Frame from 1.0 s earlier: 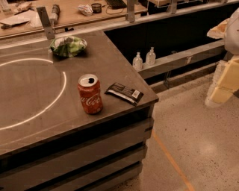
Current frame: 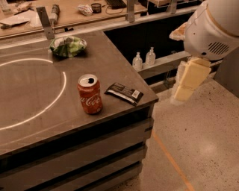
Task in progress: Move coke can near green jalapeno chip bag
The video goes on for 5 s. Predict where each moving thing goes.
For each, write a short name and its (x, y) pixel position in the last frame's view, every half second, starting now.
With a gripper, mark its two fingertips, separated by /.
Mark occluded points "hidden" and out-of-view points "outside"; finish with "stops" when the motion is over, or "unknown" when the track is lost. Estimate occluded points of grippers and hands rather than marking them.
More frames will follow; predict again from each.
red Coca-Cola can: (90, 94) (90, 94) (90, 94) (90, 95) (90, 95) (90, 95) (86, 97) (91, 87) (95, 76) (97, 74) (100, 68)
robot gripper with yellow fingers: (174, 102)/(171, 36) (146, 103)/(144, 41) (117, 104)/(117, 45) (96, 104)/(98, 52) (89, 104)/(91, 62) (82, 104)/(85, 72) (78, 100)/(80, 78) (81, 90)/(83, 69) (86, 77)/(88, 58) (89, 76)/(91, 57) (92, 69)/(94, 51)

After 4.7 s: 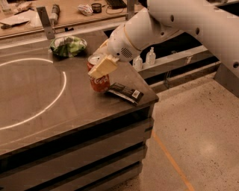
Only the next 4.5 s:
red Coca-Cola can: (99, 73) (100, 66) (101, 59) (103, 54) (102, 49) (100, 47) (97, 47) (97, 48) (98, 49) (99, 49)
robot gripper with yellow fingers: (90, 74)/(92, 56) (92, 67)/(94, 49) (94, 60)/(96, 43) (95, 54)/(97, 38) (95, 49)/(97, 35) (93, 46)/(94, 32) (90, 46)/(92, 32) (88, 48)/(91, 32) (87, 53)/(96, 27) (95, 61)/(107, 25)

